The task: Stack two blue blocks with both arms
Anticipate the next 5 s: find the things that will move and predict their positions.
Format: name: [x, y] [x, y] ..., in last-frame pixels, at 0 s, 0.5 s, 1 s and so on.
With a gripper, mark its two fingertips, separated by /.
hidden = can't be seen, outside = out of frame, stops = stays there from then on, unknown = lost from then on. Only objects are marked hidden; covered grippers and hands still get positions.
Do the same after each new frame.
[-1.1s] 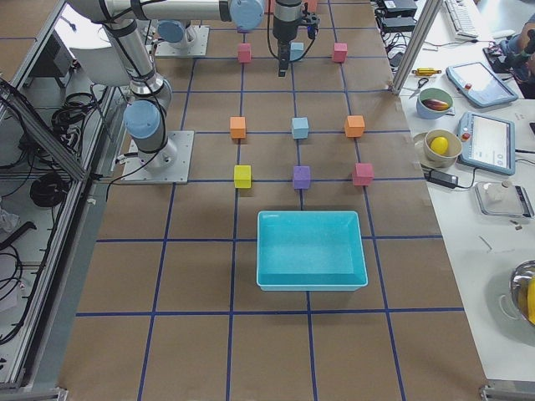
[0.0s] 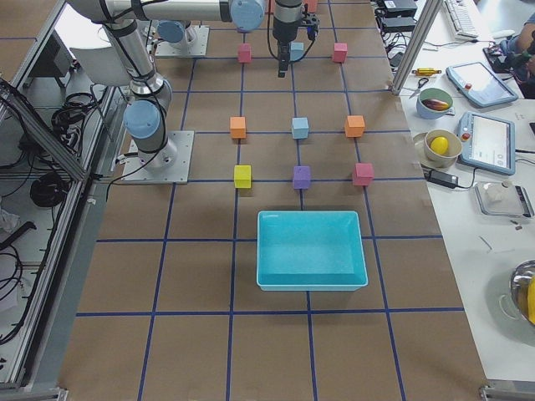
light blue block: [300, 128] [300, 128] [300, 128] [300, 128] [300, 128] [300, 127] [305, 108] [309, 89] [310, 82] [309, 85] [308, 87]
left gripper: [282, 77]/[282, 71] [293, 94]/[293, 88] [303, 112]/[303, 105] [305, 127]/[305, 119] [301, 135]/[301, 126] [301, 134]/[301, 126] [306, 114]/[306, 107] [310, 94]/[310, 88] [311, 87]/[311, 81] [310, 90]/[310, 83] [309, 92]/[309, 85]
right gripper: outside outside outside [299, 48]/[299, 41] [297, 57]/[297, 50] [298, 56]/[298, 50] [300, 48]/[300, 42] [303, 40]/[303, 34] [307, 36]/[307, 31] [311, 36]/[311, 30] [314, 35]/[314, 29]

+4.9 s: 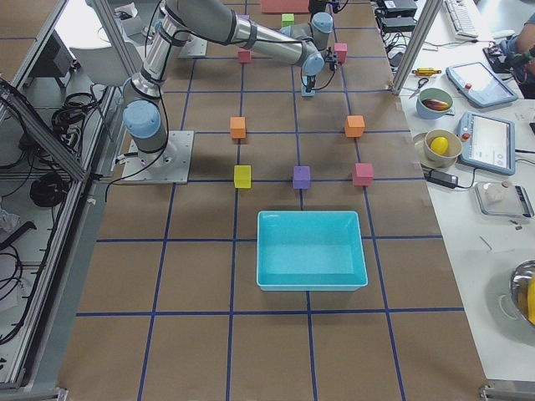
left gripper: [308, 92]/[308, 85] [312, 89]/[312, 82] [314, 86]/[314, 79] [305, 87]/[305, 81] [295, 89]/[295, 82] [287, 88]/[287, 81] [282, 83]/[282, 76] [280, 80]/[280, 74] stops
right gripper: [314, 35]/[314, 29] [316, 36]/[316, 31] [317, 39]/[317, 33] [315, 52]/[315, 46] [314, 65]/[314, 59] [312, 75]/[312, 69] [312, 79]/[312, 72] [314, 81]/[314, 73] [317, 57]/[317, 51] [318, 43]/[318, 37] outside

